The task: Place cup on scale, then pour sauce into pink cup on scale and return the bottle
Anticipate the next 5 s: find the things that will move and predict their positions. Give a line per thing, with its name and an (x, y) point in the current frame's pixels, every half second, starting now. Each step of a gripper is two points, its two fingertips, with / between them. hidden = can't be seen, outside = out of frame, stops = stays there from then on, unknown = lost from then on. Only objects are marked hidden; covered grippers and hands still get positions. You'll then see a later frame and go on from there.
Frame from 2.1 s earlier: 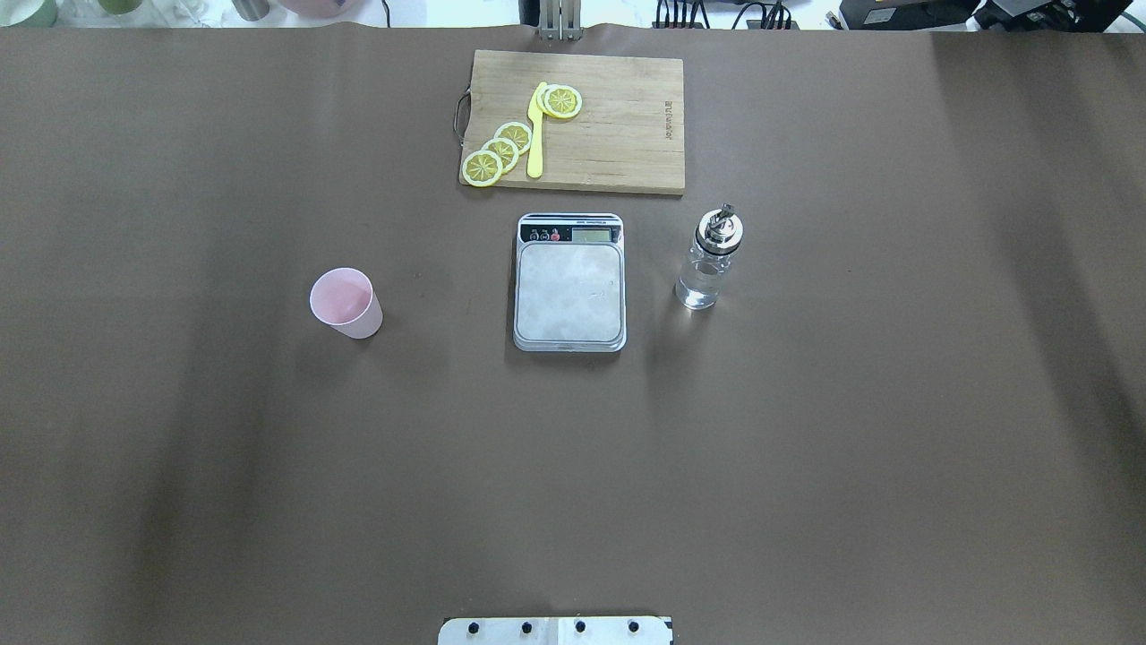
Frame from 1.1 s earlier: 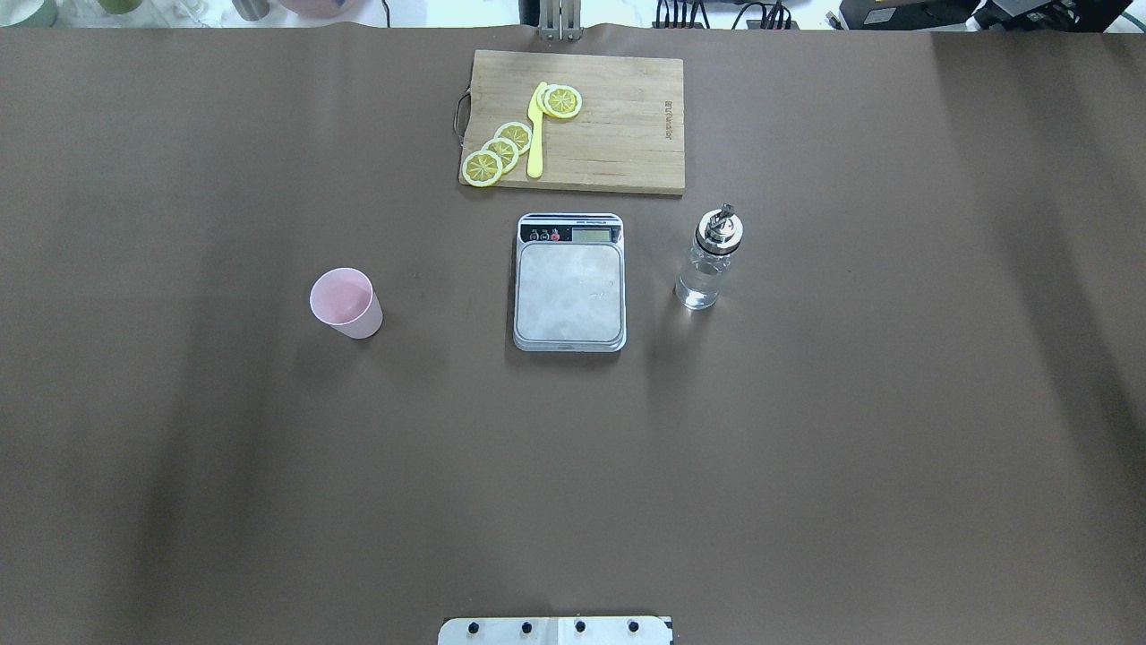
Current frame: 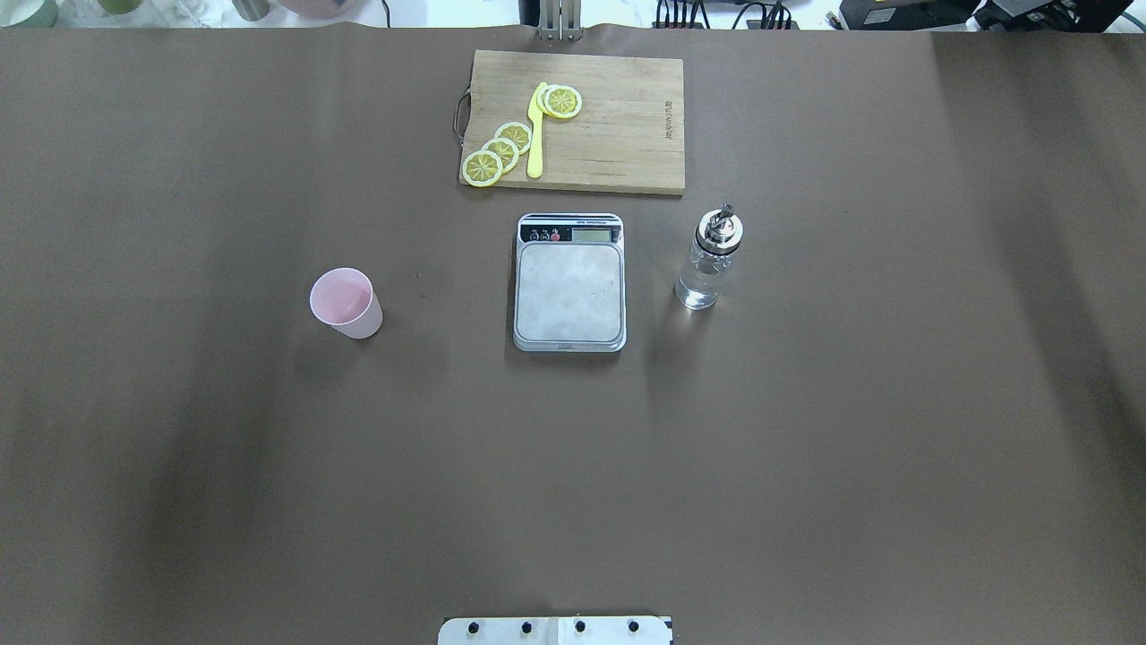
pink plastic cup: (347, 303) (347, 303) (347, 303) (347, 303) (347, 303) (347, 303) (347, 303) (348, 302) (353, 299) (424, 250) (536, 233)
robot's left gripper: outside outside outside (135, 190)/(212, 175) (238, 256)/(311, 243) (274, 287)/(341, 275) (279, 293)/(338, 284) (289, 296)/(337, 288) (321, 300)/(325, 299) (388, 248)/(390, 248) (514, 237)/(516, 236)

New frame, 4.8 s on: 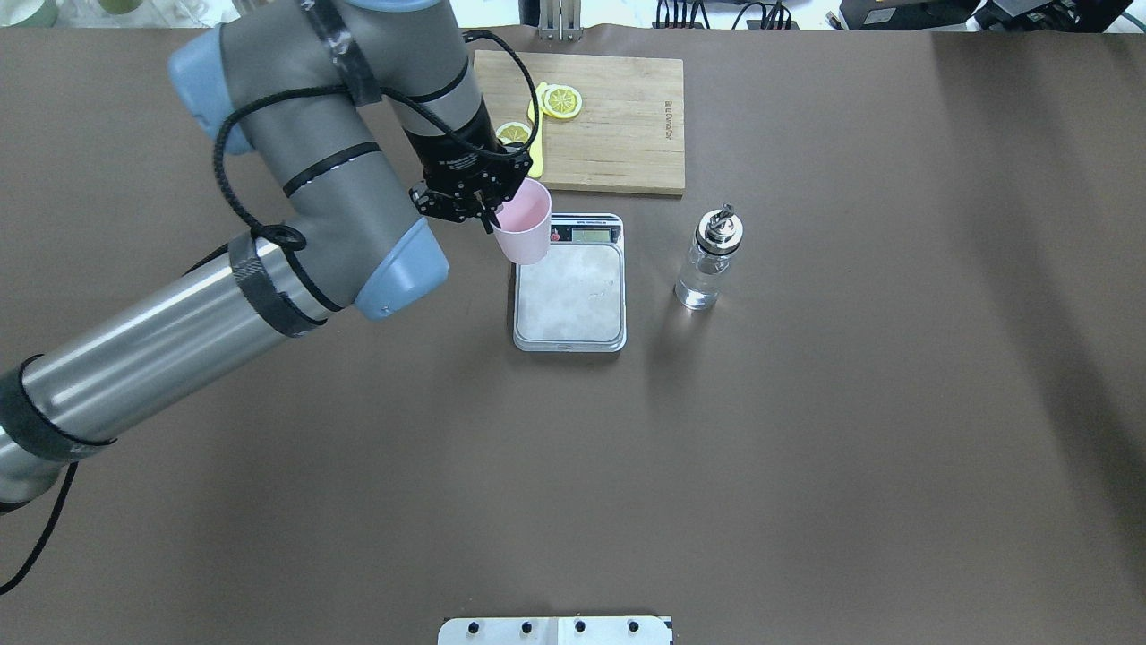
pink plastic cup: (523, 220) (562, 257) (568, 266) stops
robot's left gripper: (486, 228)/(488, 227) (536, 263)/(537, 262) (545, 273)/(548, 272) (491, 236)/(539, 213) (321, 173)/(398, 143) (174, 120)/(258, 99) (141, 127)/(225, 108) (135, 132)/(219, 115) (128, 134)/(214, 117) stops
robot's right gripper: outside outside outside outside (1060, 126)/(1129, 97) (955, 153)/(1030, 135) (848, 268)/(921, 259) (786, 367)/(856, 353) (729, 367)/(797, 353) (710, 348)/(777, 330) (698, 322)/(762, 299)

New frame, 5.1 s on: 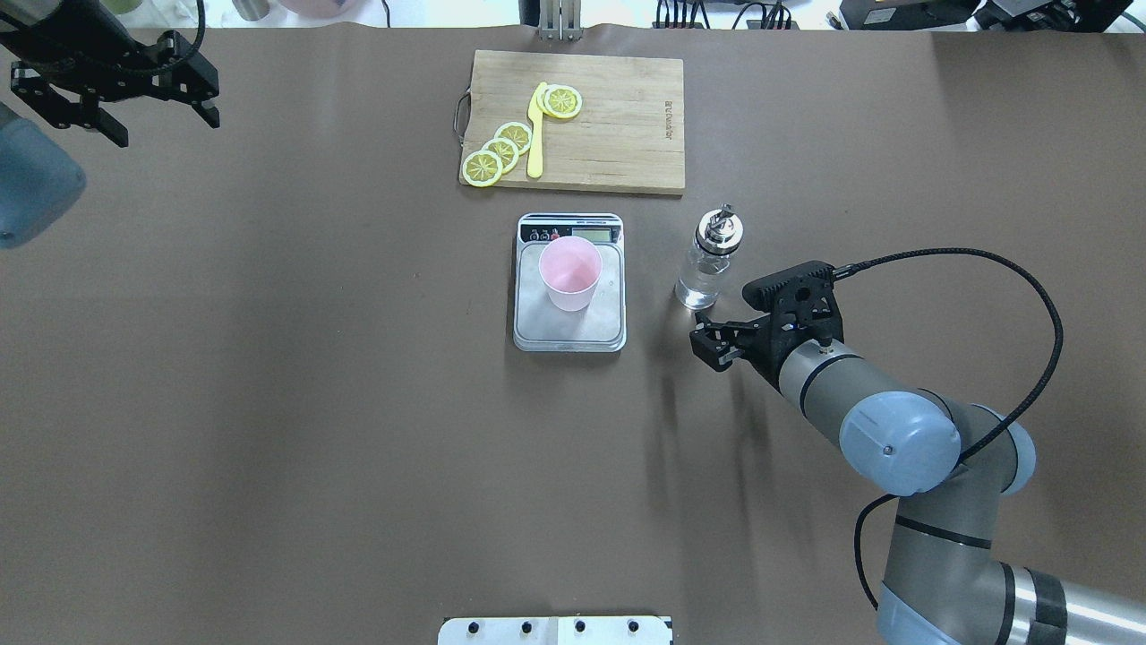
glass bottle with metal spout: (707, 262) (707, 262) (707, 262) (707, 262) (707, 262) (707, 259) (706, 244) (707, 241) (709, 239) (710, 235) (705, 225)
robot's right gripper: (697, 316)/(761, 293) (684, 297)/(747, 276) (676, 285)/(739, 265) (678, 278)/(741, 258) (677, 271)/(738, 252) (676, 266)/(732, 249) (677, 243)/(722, 230) (684, 222)/(731, 203) (681, 246)/(723, 213) (695, 244)/(723, 206) (688, 234)/(704, 198)

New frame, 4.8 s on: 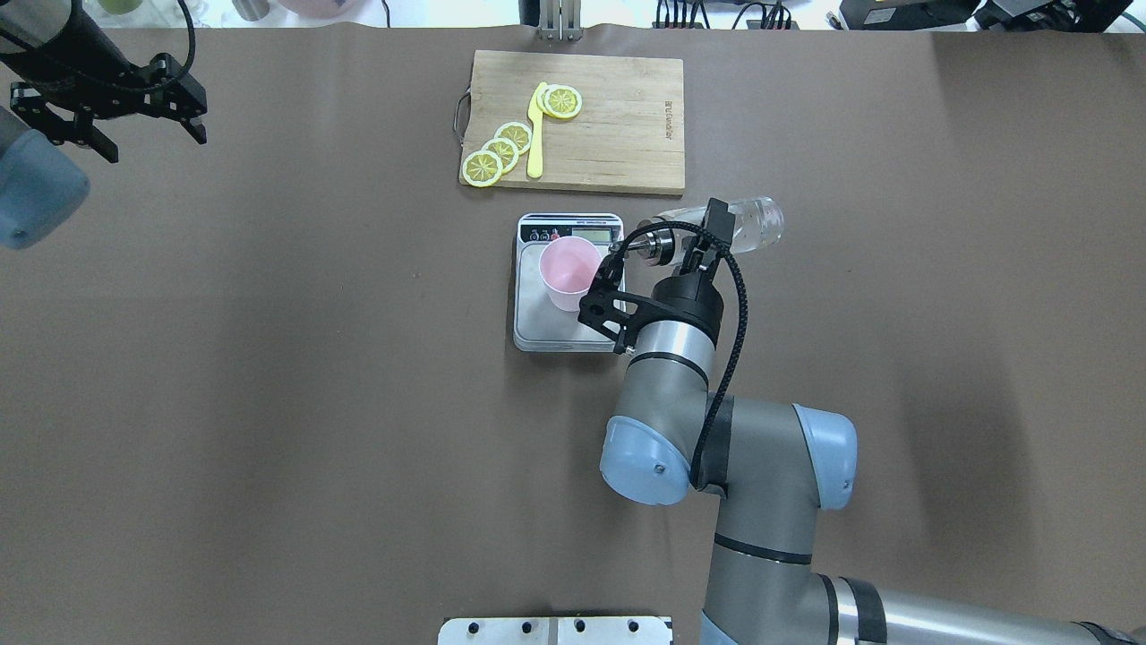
glass bottle with metal spout: (709, 231) (700, 212) (708, 189) (714, 177) (702, 171) (697, 184) (714, 188) (755, 168) (793, 187) (788, 202) (779, 213)
robot's right gripper: (694, 239)/(714, 202) (688, 221)/(697, 185) (700, 198)/(703, 161) (708, 184)/(709, 147) (696, 177)/(697, 140) (687, 191)/(698, 156) (685, 191)/(713, 156) (735, 169)/(783, 143) (758, 184)/(810, 179) (759, 193)/(808, 196) (750, 207)/(797, 208)

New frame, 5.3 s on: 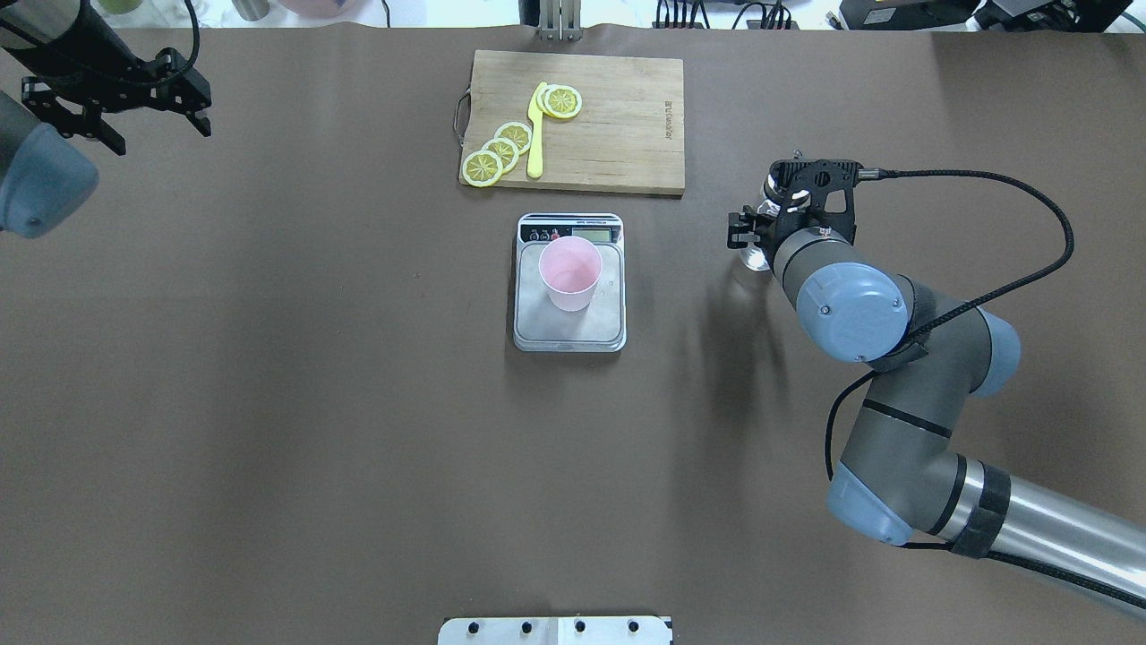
glass bottle with metal spout: (774, 217) (767, 219) (747, 220) (743, 214) (753, 208) (755, 210) (754, 220) stops
robot's left gripper: (124, 147)/(204, 131) (123, 147)/(203, 130) (123, 148)/(202, 132) (123, 150)/(202, 134) (125, 150)/(203, 134) (124, 150)/(203, 134) (124, 151)/(202, 135) (124, 151)/(202, 135) (136, 146)/(213, 131) (41, 109)/(123, 107) outside
robot's right gripper: (746, 211)/(794, 211) (742, 216)/(789, 210) (714, 221)/(759, 210) (713, 216)/(756, 202) (724, 210)/(765, 194) (725, 211)/(767, 193) (723, 217)/(781, 192) (763, 252)/(820, 227) (824, 254)/(885, 236) (1004, 189)/(1073, 167) outside

